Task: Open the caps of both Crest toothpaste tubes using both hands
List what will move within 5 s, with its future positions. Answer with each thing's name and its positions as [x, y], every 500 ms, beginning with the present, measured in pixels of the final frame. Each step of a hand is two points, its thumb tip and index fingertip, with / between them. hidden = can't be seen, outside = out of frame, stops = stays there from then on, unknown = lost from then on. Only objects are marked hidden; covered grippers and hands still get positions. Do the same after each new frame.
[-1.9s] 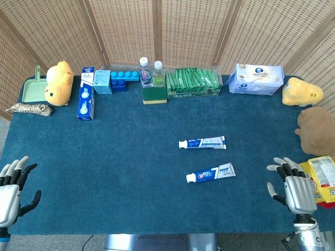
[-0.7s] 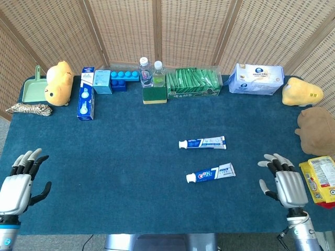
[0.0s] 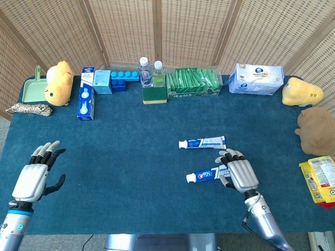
blue and white Crest toothpaste tube: [211, 173] [211, 173] [211, 173] [209, 173] [207, 172] [208, 169] [214, 172] [210, 178] [201, 180] [192, 183] [185, 185]
left robot hand: [64, 176]/[65, 150] [66, 174]/[68, 149] [65, 175]/[66, 149] [63, 175]/[65, 149] [62, 176]/[63, 150] [62, 178]/[63, 151] [74, 173]/[77, 149] [101, 168]/[107, 146] [133, 175]/[141, 155] [148, 179]/[158, 161] [155, 182]/[164, 164]
right robot hand: [221, 176]/[216, 161] [217, 178]/[213, 163] [214, 180]/[209, 164] [212, 179]/[207, 164] [208, 177]/[205, 165] [209, 175]/[207, 163] [214, 177]/[213, 165] [210, 183]/[209, 170] [202, 185]/[200, 172] [193, 187]/[191, 175] [186, 189]/[184, 177]

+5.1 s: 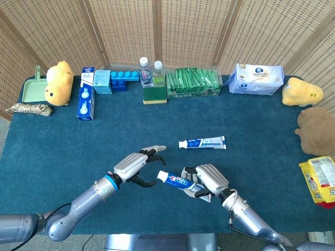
blue and white Crest toothpaste tube: [184, 185] [182, 186] [183, 186] [184, 186] [185, 187] [186, 190] [186, 194] [185, 198] [193, 194] [201, 188] [202, 187]
left robot hand: [155, 183]/[165, 165] [158, 181]/[166, 168] [159, 179]/[166, 168] [159, 178]/[166, 169] [160, 177]/[166, 169] [160, 176]/[166, 169] [159, 174]/[166, 168] [158, 171]/[166, 163] [140, 164]/[150, 153] [104, 162]/[113, 148] [81, 165]/[88, 150]
right robot hand: [185, 189]/[183, 177] [182, 191]/[181, 178] [183, 190]/[182, 177] [184, 191]/[183, 177] [185, 192]/[184, 178] [185, 195]/[184, 180] [185, 198]/[184, 183] [184, 202]/[182, 189] [193, 198]/[191, 185] [206, 191]/[202, 181] [211, 186]/[206, 177]

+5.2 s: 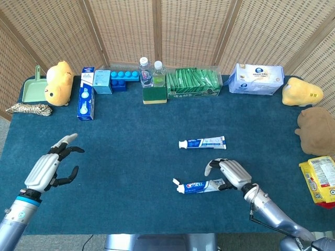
blue and white Crest toothpaste tube: [203, 143] [203, 143] [203, 143] [203, 143] [203, 143] [200, 144] [198, 147] [200, 156] [199, 165] [193, 170] [187, 172]
left robot hand: [77, 167]/[84, 151] [67, 171]/[73, 155] [65, 173]/[71, 158] [65, 174]/[70, 158] [64, 175]/[70, 159] [62, 176]/[67, 160] [63, 177]/[69, 160] [85, 173]/[93, 158] [118, 169]/[127, 155] [144, 168]/[153, 154] [154, 168]/[163, 156]
right robot hand: [212, 183]/[206, 174] [208, 170]/[202, 151] [206, 157]/[200, 137] [208, 150]/[204, 132] [209, 151]/[205, 136] [205, 149]/[203, 138] [200, 151]/[201, 142] [201, 160]/[205, 151] [200, 169]/[203, 159] [196, 175]/[198, 164] [190, 176]/[192, 165]

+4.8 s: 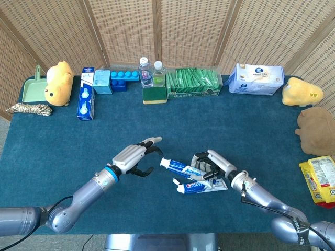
blue and white Crest toothpaste tube: [188, 172] [185, 172] [185, 174] [186, 176] [188, 178] [187, 178] [187, 180] [188, 182] [188, 183] [186, 183] [186, 184]
left robot hand: [152, 168]/[162, 155] [156, 169]/[165, 158] [158, 169]/[167, 160] [159, 167]/[168, 161] [159, 166]/[169, 162] [160, 170]/[171, 162] [161, 170]/[170, 163] [159, 167]/[168, 164] [159, 169]/[169, 163] [160, 172]/[171, 161] [159, 172]/[169, 159]
right robot hand: [191, 176]/[193, 165] [188, 176]/[190, 166] [188, 179]/[190, 167] [190, 181]/[191, 170] [191, 183]/[192, 171] [191, 183]/[192, 171] [191, 185]/[192, 173] [191, 187]/[192, 175] [192, 188]/[193, 176] [189, 188]/[190, 176] [188, 189]/[189, 177]

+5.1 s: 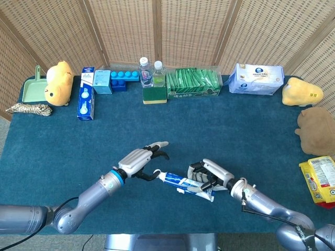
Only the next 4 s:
blue and white Crest toothpaste tube: [186, 184] [186, 184] [188, 181] [195, 173] [205, 162] [210, 162] [208, 169] stops
left robot hand: [159, 172]/[168, 159] [158, 172]/[168, 160] [155, 172]/[165, 159] [140, 164]/[150, 148] [99, 161]/[107, 144] [69, 165]/[75, 146] [57, 167]/[61, 148] [52, 176]/[55, 157] [43, 182]/[45, 163]
right robot hand: [188, 189]/[189, 177] [188, 187]/[189, 176] [189, 184]/[190, 173] [196, 175]/[198, 165] [205, 164]/[206, 155] [213, 159]/[213, 150] [223, 154]/[222, 145] [237, 159]/[237, 148] [254, 163]/[254, 153]

